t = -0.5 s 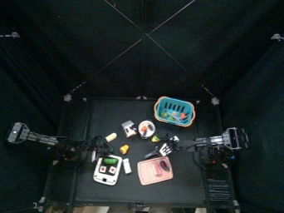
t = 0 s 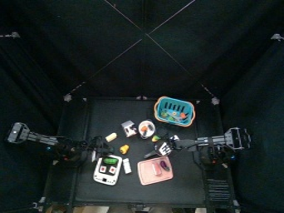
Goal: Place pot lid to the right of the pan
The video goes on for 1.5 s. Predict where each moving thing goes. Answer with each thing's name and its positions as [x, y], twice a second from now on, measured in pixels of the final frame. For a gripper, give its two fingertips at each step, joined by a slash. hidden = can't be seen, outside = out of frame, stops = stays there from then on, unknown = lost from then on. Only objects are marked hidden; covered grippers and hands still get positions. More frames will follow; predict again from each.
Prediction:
dark translucent pot lid: [163, 148] [167, 147] [180, 144] [181, 144]
right gripper: [160, 147]/[162, 151] [166, 145]/[168, 149] [178, 143]/[180, 146] [179, 143]/[181, 146]

